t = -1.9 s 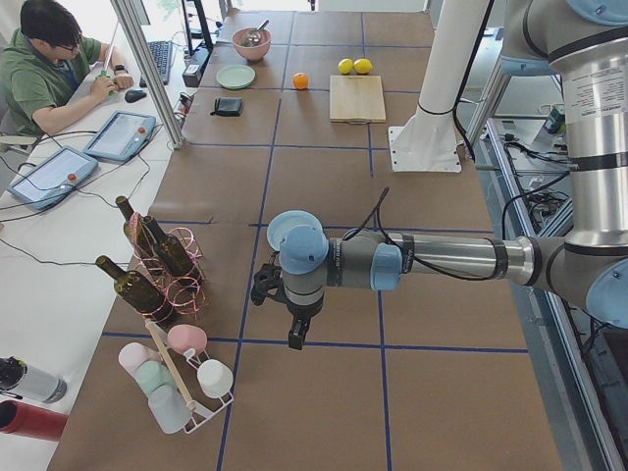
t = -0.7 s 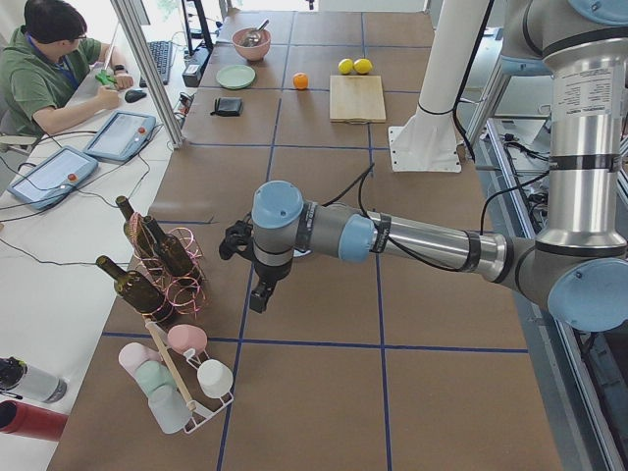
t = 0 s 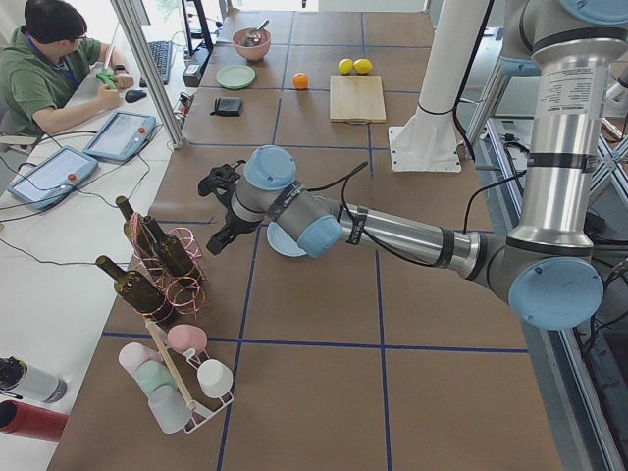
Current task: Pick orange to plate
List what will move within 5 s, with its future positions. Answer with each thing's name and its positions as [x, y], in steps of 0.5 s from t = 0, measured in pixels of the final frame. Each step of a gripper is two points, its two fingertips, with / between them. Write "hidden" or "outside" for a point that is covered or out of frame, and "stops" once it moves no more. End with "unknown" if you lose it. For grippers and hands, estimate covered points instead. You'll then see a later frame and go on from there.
light blue plate: [294, 234] [294, 234] [294, 234] [294, 229] [293, 221] [292, 212] [290, 187] [287, 148] [290, 146] stops
left black gripper (large, foreground arm): [212, 254]/[214, 248] [250, 255]/[252, 249] [277, 260]/[279, 253] [291, 258]/[293, 251] [293, 249]/[295, 243] [295, 241]/[297, 235] [296, 211]/[298, 206] [296, 166]/[297, 161] [297, 164]/[299, 159] [297, 162]/[300, 158] [280, 190]/[281, 185]

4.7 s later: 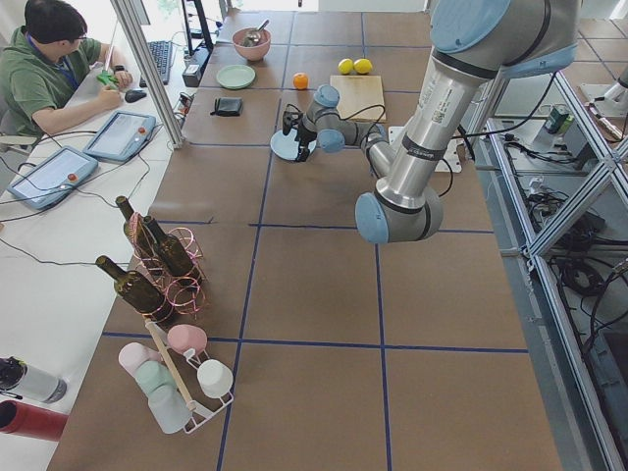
orange: [300, 81] [300, 81] [300, 81] [300, 81] [300, 81] [300, 81] [300, 81] [300, 81] [300, 81] [296, 92] [291, 106]
left black gripper (large, foreground arm): [297, 162]/[300, 157] [271, 206]/[271, 201] [244, 250]/[241, 244] [257, 306]/[256, 300] [275, 333]/[275, 328] [281, 343]/[282, 338] stops
right black gripper (small, background arm): outside outside [291, 17]/[291, 13] [290, 23]/[290, 19] [293, 45]/[293, 40] [296, 63]/[297, 58] [300, 78]/[300, 73] [302, 85]/[301, 79] [303, 87]/[301, 80] [298, 97]/[297, 90] [291, 112]/[292, 104]

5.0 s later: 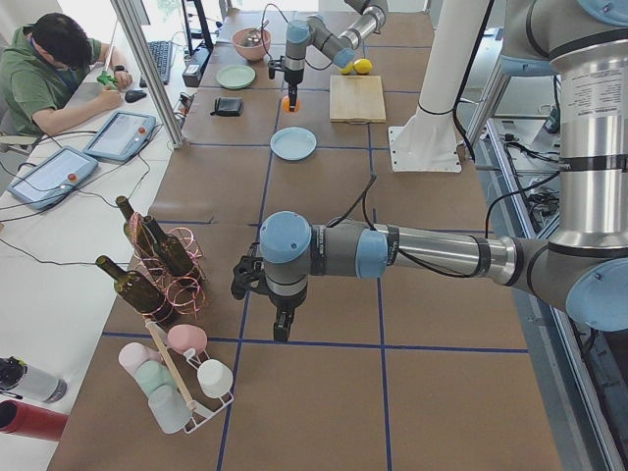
orange: [290, 104] [291, 122] [292, 139] stops
right black gripper (small, background arm): [291, 110]/[292, 102] [292, 129]/[293, 120] [292, 145]/[293, 136] [281, 130]/[282, 122] [270, 114]/[271, 108] [271, 85]/[272, 80] [280, 47]/[281, 42] [289, 13]/[289, 9] outside outside outside

